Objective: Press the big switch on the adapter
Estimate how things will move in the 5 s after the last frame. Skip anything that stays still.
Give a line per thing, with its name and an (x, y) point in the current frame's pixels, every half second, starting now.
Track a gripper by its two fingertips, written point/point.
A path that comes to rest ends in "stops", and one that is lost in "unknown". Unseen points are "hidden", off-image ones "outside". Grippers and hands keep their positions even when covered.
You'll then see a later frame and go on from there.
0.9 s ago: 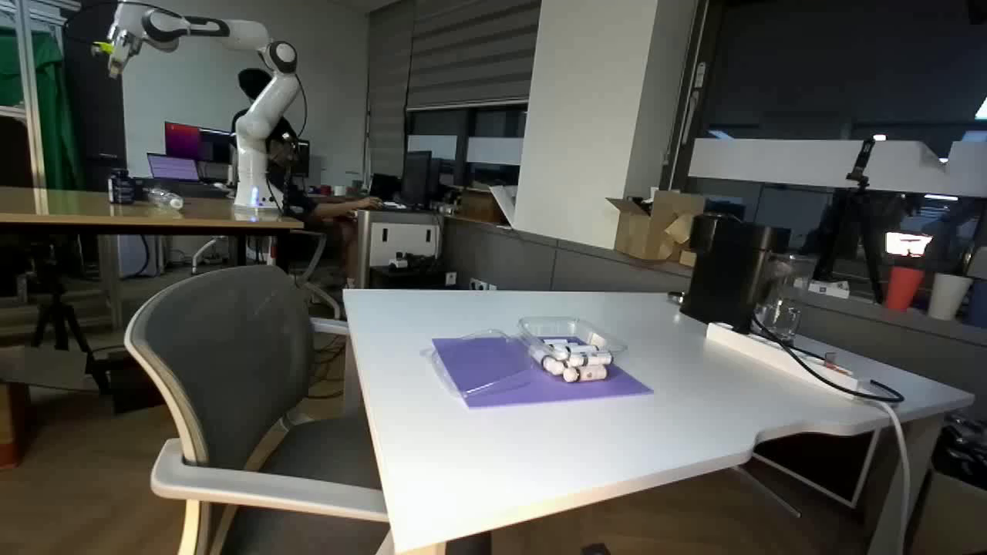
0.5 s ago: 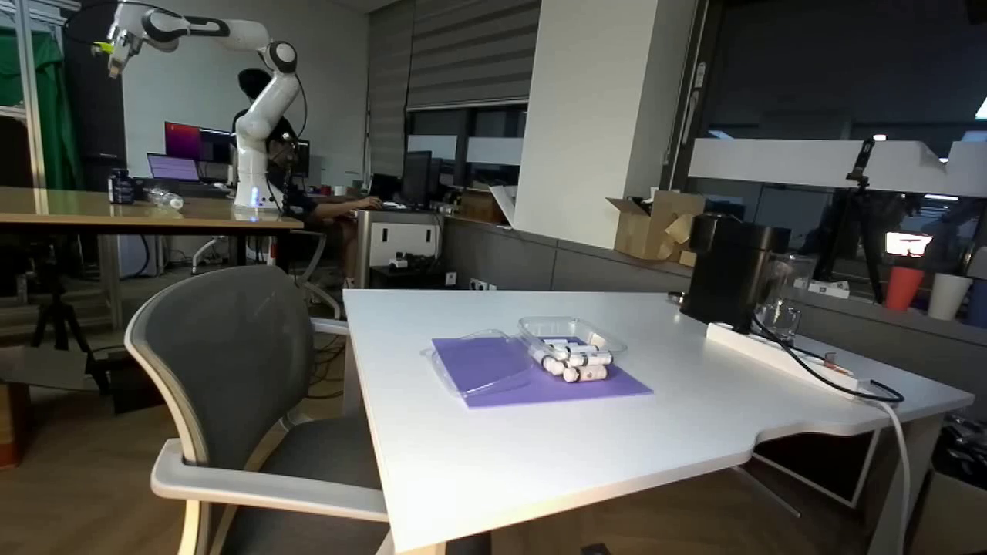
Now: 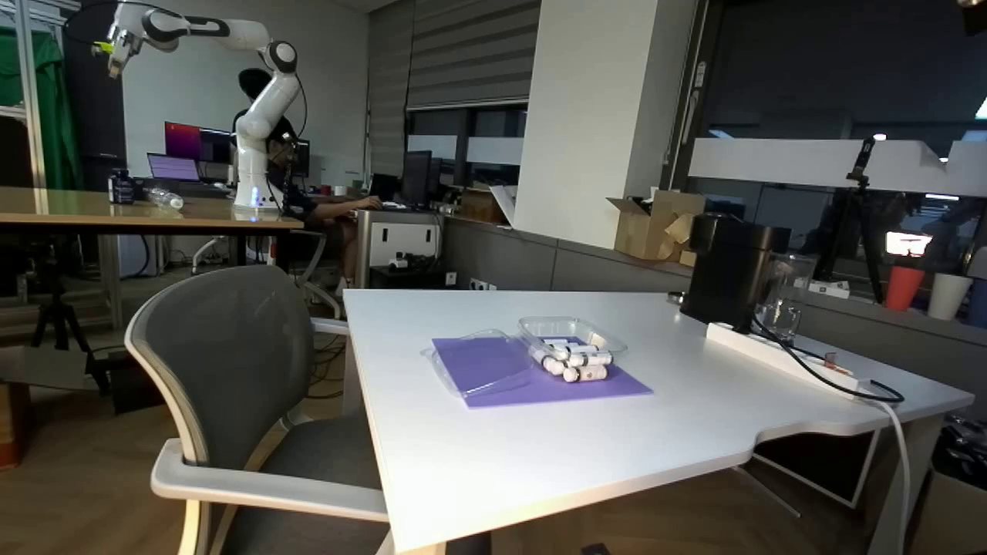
gripper: outside/(985, 29) outside outside outside outside (933, 212)/(933, 212) (859, 300)/(859, 300) (865, 341)/(864, 341) (869, 345)/(869, 345) (865, 348)/(865, 348) (854, 357)/(854, 357)

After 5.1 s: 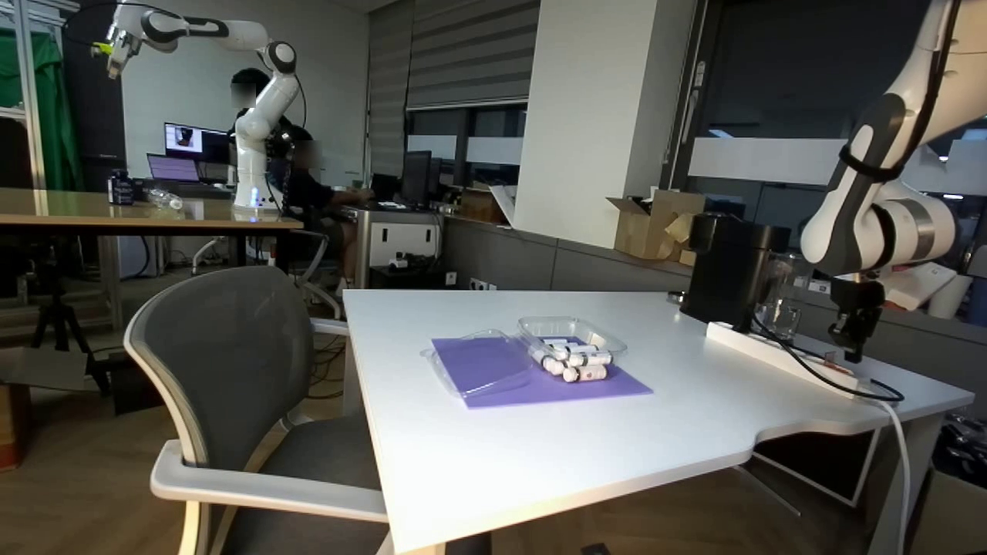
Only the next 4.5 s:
gripper: (853, 358)/(853, 358) (848, 365)/(848, 365) (847, 369)/(847, 369) (845, 368)/(845, 368) (849, 369)/(849, 370) (855, 371)/(855, 371) (856, 375)/(856, 375) (850, 370)/(850, 370) (847, 330)/(847, 330) (868, 299)/(857, 305)

